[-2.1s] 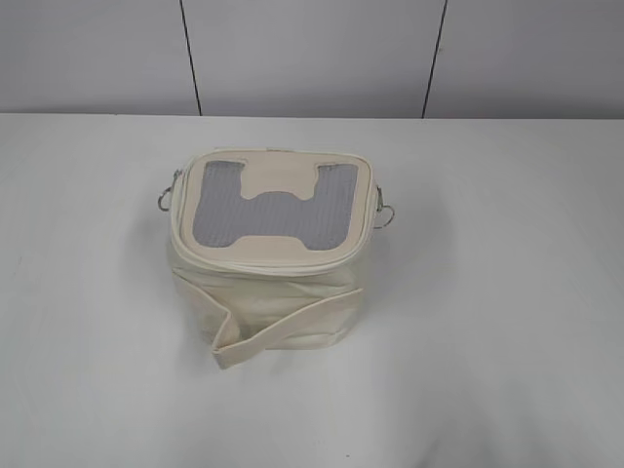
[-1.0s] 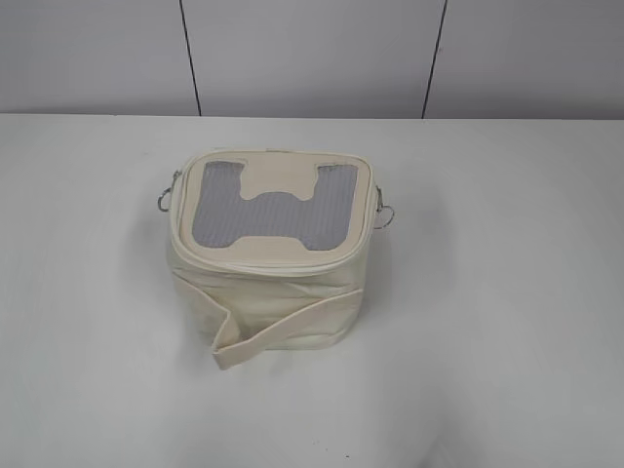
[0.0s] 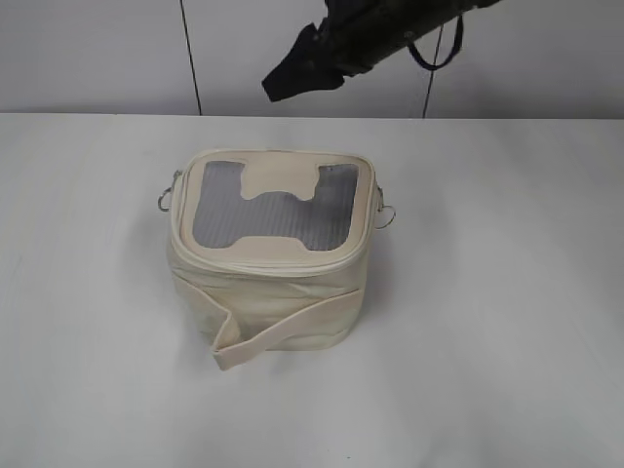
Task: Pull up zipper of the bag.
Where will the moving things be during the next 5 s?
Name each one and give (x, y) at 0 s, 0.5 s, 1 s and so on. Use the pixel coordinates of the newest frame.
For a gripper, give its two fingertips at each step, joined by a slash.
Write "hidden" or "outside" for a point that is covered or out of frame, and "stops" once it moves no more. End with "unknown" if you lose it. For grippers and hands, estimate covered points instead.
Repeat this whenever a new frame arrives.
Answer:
robot's left gripper: outside outside outside (100, 156)/(122, 185) (158, 167)/(170, 199) (174, 192)/(175, 195) (150, 193)/(150, 195) (132, 224)/(132, 224) (147, 262)/(147, 262) (107, 341)/(107, 341) (126, 211)/(142, 238)
robot's right gripper: (270, 82)/(284, 73) (221, 142)/(234, 134) (240, 155)/(242, 154) stops

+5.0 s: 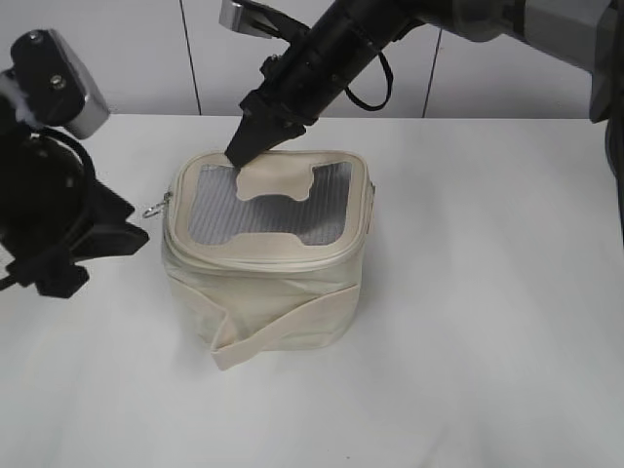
robot's left gripper: (129, 224)/(139, 242) (126, 214)/(149, 251) (132, 210)/(153, 242) (136, 206)/(157, 234) (143, 208)/(161, 230) (169, 221)/(169, 221) (132, 221)/(132, 221) (129, 243)/(129, 244) (110, 254)/(110, 254) (102, 268)/(102, 268) (121, 218)/(122, 218)
robot's right gripper: (237, 153)/(239, 152) (237, 153)/(239, 152) (237, 153)/(239, 152) (237, 153)/(239, 152) (237, 153)/(239, 152) (238, 152)/(240, 152) (238, 152)/(240, 152) (233, 156)/(235, 156) (226, 161)/(228, 160) (223, 163)/(225, 163) (249, 147)/(251, 147)

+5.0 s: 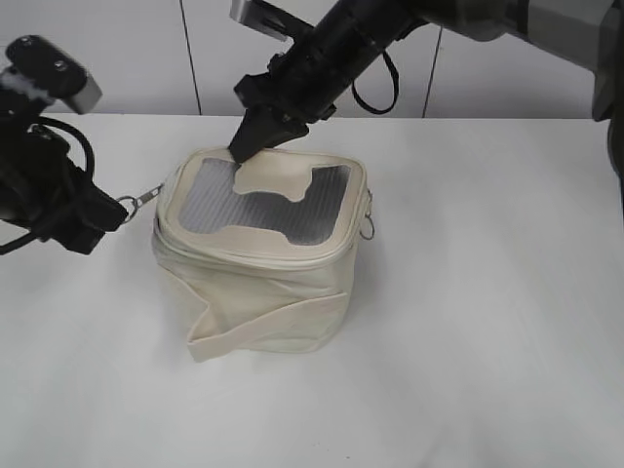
robot's left gripper: (118, 216)/(118, 216) (125, 224)/(125, 224) (125, 222)/(125, 222) (125, 220)/(125, 220) (125, 223)/(125, 223) (104, 245)/(104, 245) (175, 263)/(175, 263) (284, 286)/(285, 288) (131, 191)/(151, 205) (212, 81)/(227, 88) (316, 115)/(323, 127)
robot's right gripper: (248, 147)/(251, 147) (232, 134)/(250, 129) (193, 123)/(213, 115) (201, 147)/(217, 139) (206, 147)/(211, 145) (209, 146)/(214, 146) (211, 146)/(216, 145) (212, 145)/(218, 145) (318, 95)/(338, 99) (380, 133)/(399, 137) (394, 227)/(414, 228)

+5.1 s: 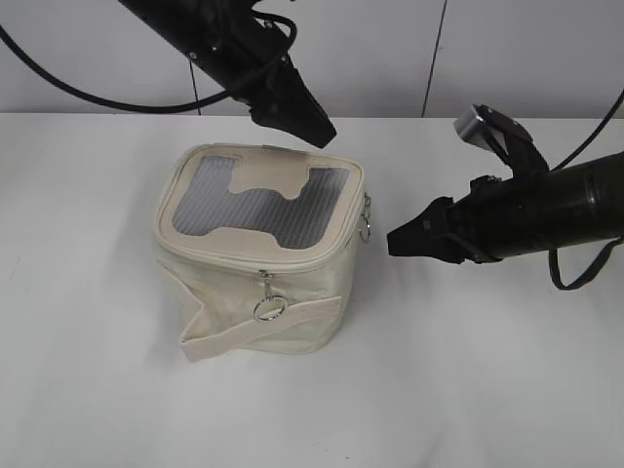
cream zippered bag with mesh lid: (259, 249) (259, 249) (262, 247) (271, 243) (277, 241) stops
robot's left gripper: (323, 123)/(330, 136) (330, 137)/(337, 151) (327, 164)/(330, 168) (330, 146)/(332, 147) stops
robot's right gripper: (396, 236)/(415, 237) (392, 243)/(411, 244) (389, 243)/(407, 245) (395, 239)/(413, 240) (390, 210)/(408, 208) (368, 210)/(388, 202) (361, 198)/(374, 194) (390, 216)/(390, 215) (415, 249)/(415, 248) (374, 226)/(409, 215) (360, 193)/(383, 187)

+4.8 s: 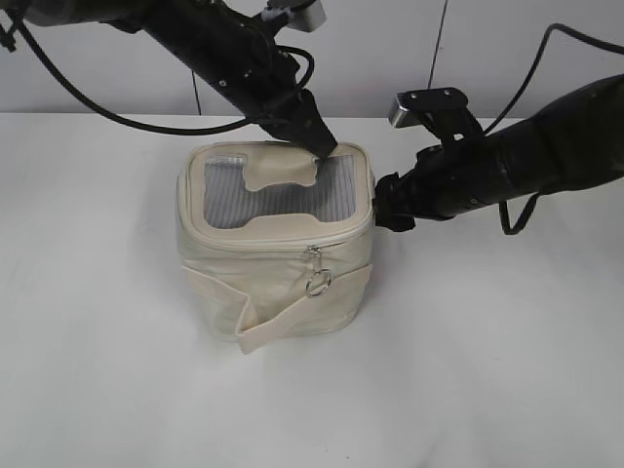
robot's left gripper: (330, 146)/(332, 147) (329, 145)/(331, 146) (329, 145)/(331, 146) (332, 144)/(334, 145) (332, 143)/(334, 144) (336, 146)/(338, 146) (314, 92)/(327, 96) (175, 56)/(193, 60) outside stops
robot's right gripper: (365, 212)/(398, 202) (369, 203)/(369, 203) (400, 228)/(400, 228) (412, 258)/(413, 258) (363, 308)/(363, 308) (283, 317)/(283, 317) (350, 331)/(380, 313) (603, 357)/outside outside stops

